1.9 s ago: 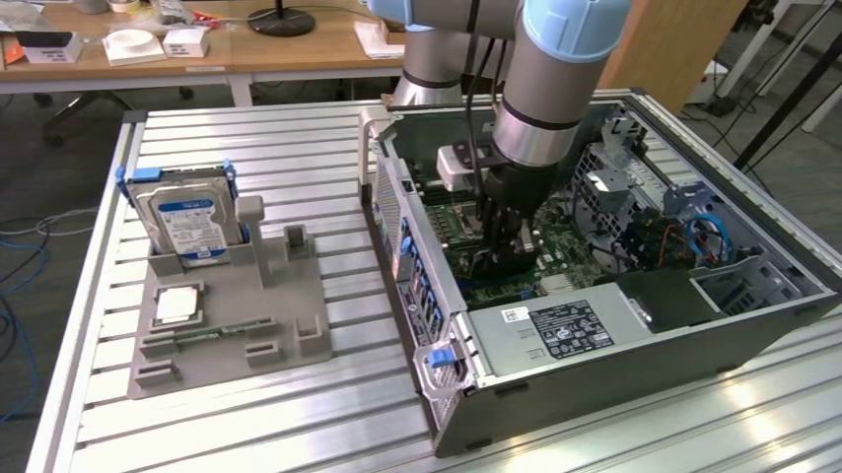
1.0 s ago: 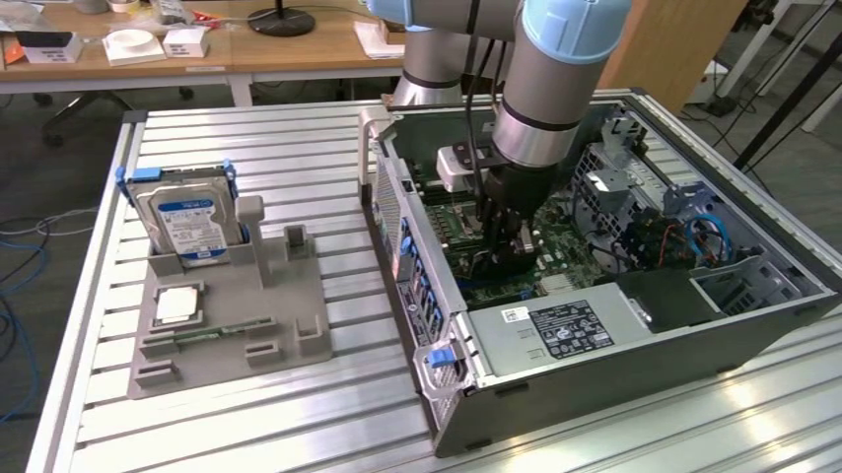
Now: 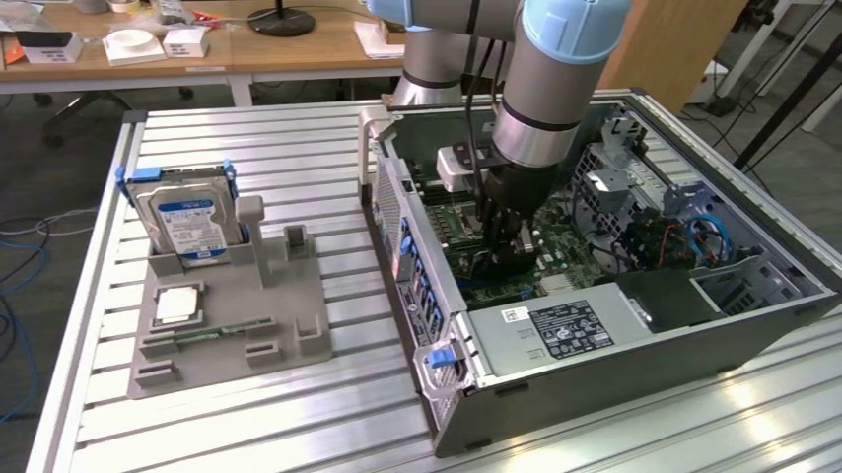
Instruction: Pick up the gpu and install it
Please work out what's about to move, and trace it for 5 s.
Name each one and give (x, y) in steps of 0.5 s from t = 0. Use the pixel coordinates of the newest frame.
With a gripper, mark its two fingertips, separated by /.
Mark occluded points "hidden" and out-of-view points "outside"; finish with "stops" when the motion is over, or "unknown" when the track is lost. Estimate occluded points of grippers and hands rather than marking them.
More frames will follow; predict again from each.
gripper: (485, 258)/(489, 268) (485, 258)/(489, 268) (483, 253)/(492, 273) (482, 247)/(494, 276) (484, 241)/(497, 270) (485, 236)/(498, 265) (486, 232)/(500, 261) (487, 235)/(498, 259) (490, 242)/(495, 253) stops

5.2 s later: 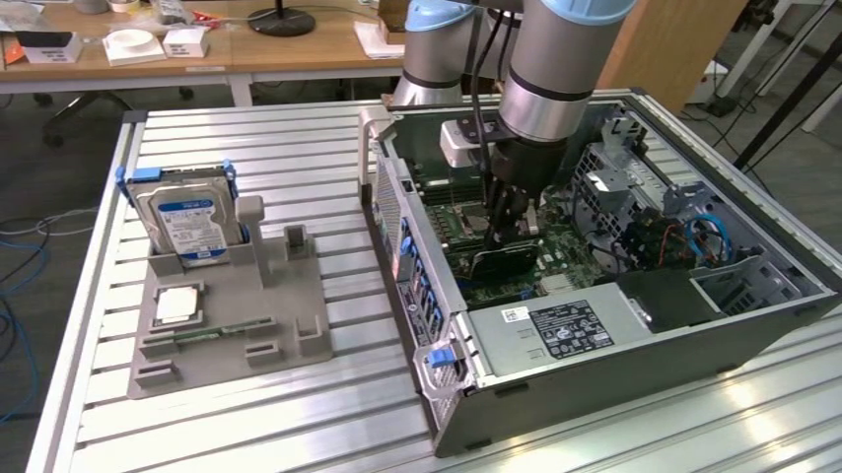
gripper: (492, 247)/(492, 248) (492, 247)/(492, 248) (493, 247)/(493, 247) (502, 247)/(503, 247) (502, 250)/(502, 250) (502, 252)/(502, 252) (502, 246)/(502, 246) (494, 241)/(494, 242) (485, 239)/(485, 239) (479, 238)/(479, 238) (473, 237)/(474, 238)

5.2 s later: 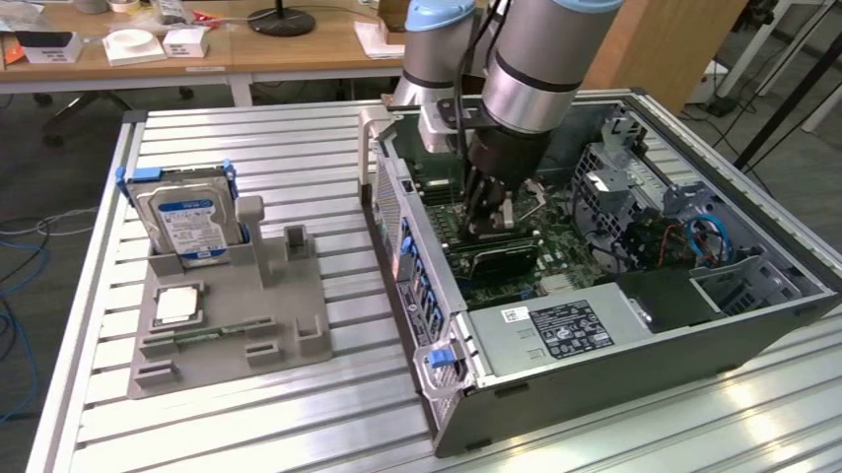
gripper: (470, 238)/(470, 238) (460, 239)/(460, 239) (457, 237)/(458, 238) (454, 239)/(454, 240) (447, 241)/(448, 241) (442, 241)/(442, 242) (441, 240)/(441, 240) (439, 239)/(439, 239) stops

